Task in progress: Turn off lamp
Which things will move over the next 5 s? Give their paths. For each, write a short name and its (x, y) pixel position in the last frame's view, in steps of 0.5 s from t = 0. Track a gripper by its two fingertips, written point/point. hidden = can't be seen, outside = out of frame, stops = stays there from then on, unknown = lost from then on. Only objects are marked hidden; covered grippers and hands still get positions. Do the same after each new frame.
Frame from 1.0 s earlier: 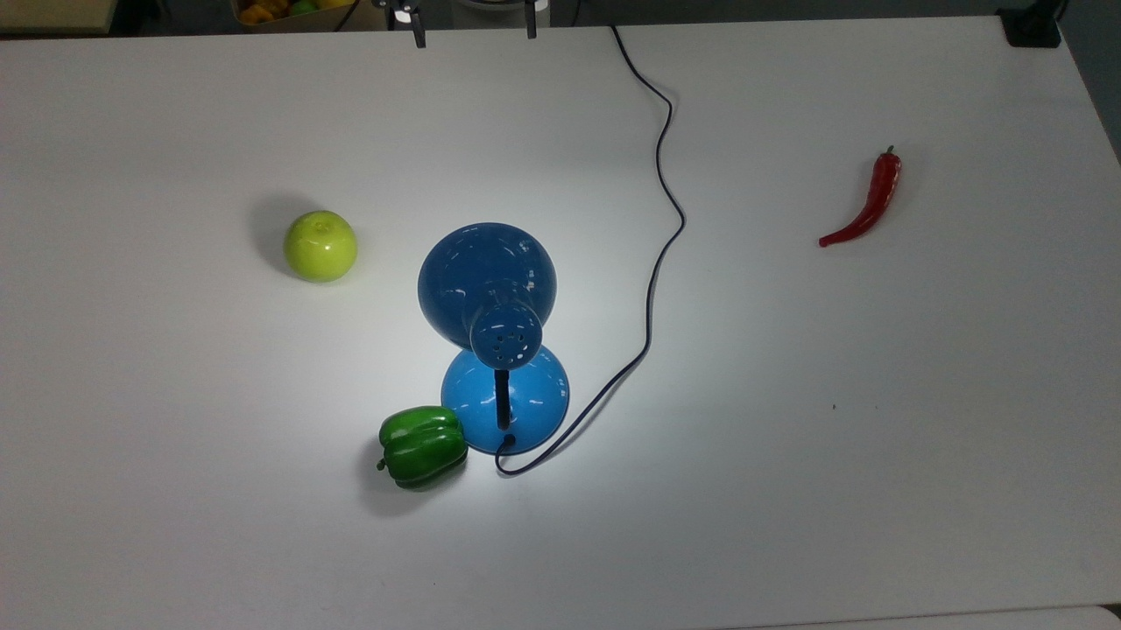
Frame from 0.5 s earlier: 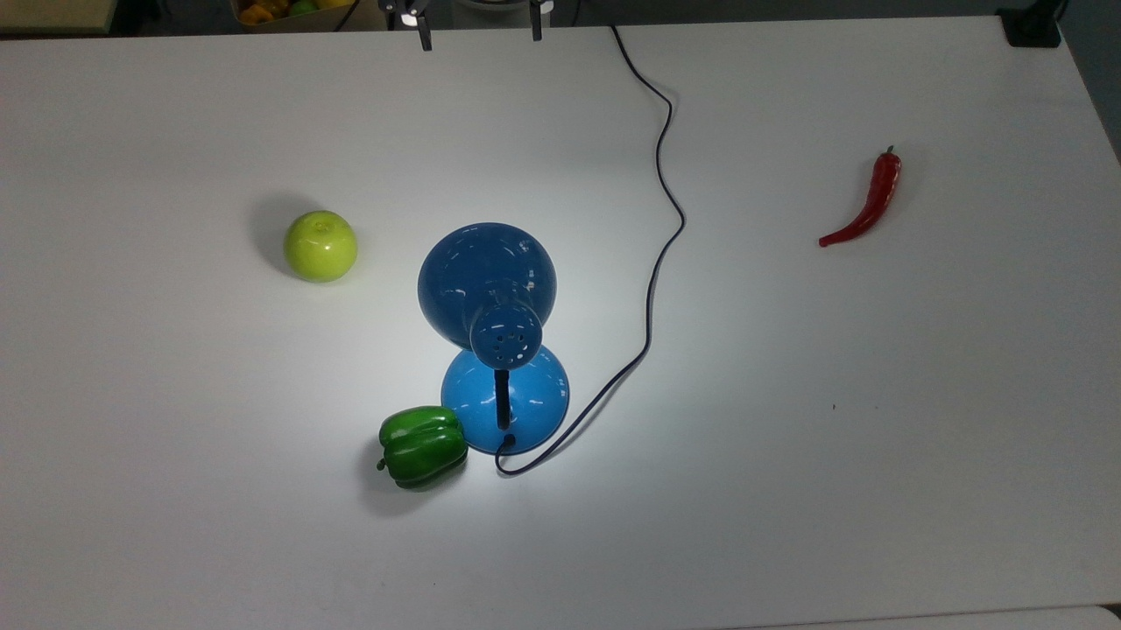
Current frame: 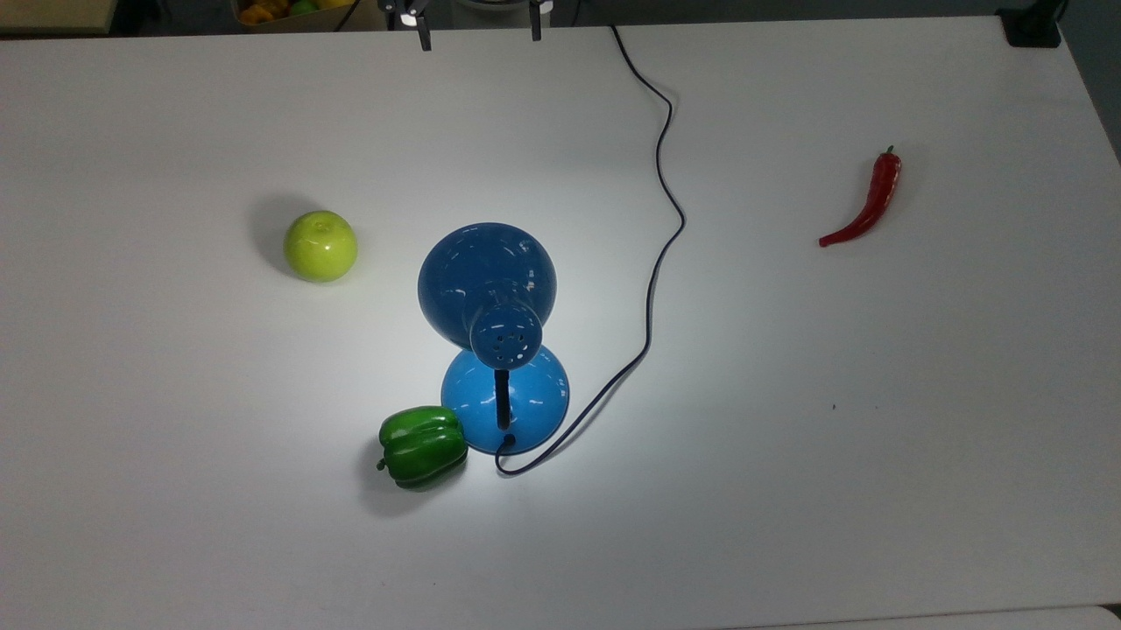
black two-finger robot gripper: (426, 49)/(536, 38) (460, 58)/(507, 52) (480, 66)/(488, 66) (486, 111)/(495, 111) (488, 182)/(497, 182) (485, 244)/(494, 244) (485, 296)/(494, 296) (487, 331)/(496, 331) (489, 354)/(498, 354) stops

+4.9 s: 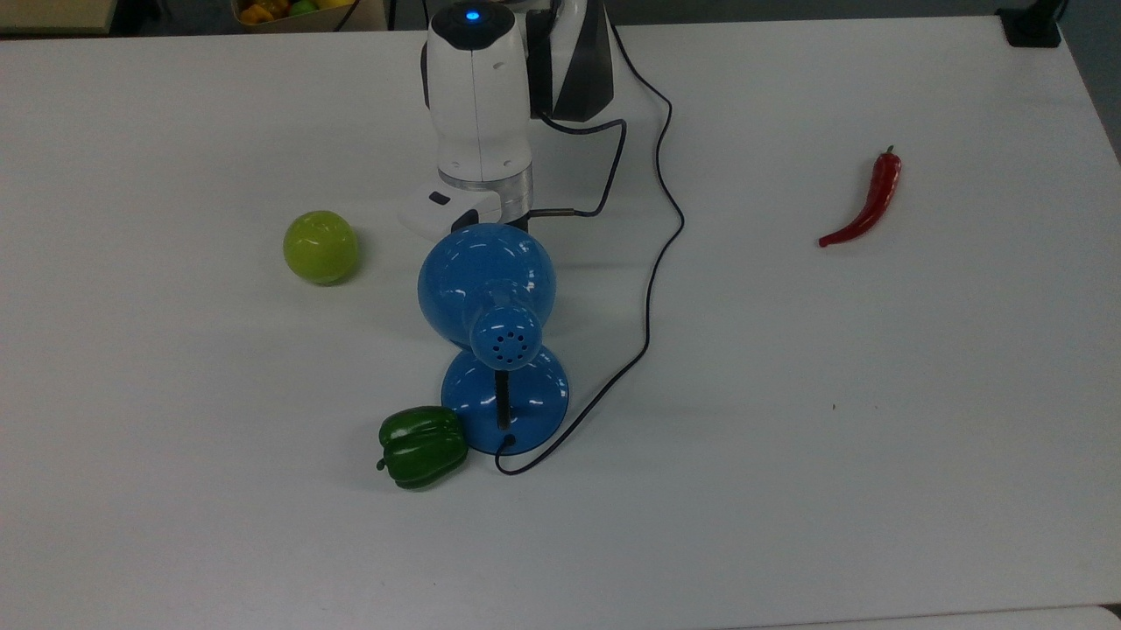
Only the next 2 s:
black two-finger robot gripper: (492, 362)/(501, 362) (492, 325)/(501, 325) (487, 201)/(505, 201) (442, 98)/(531, 93) (424, 35)/(531, 37)

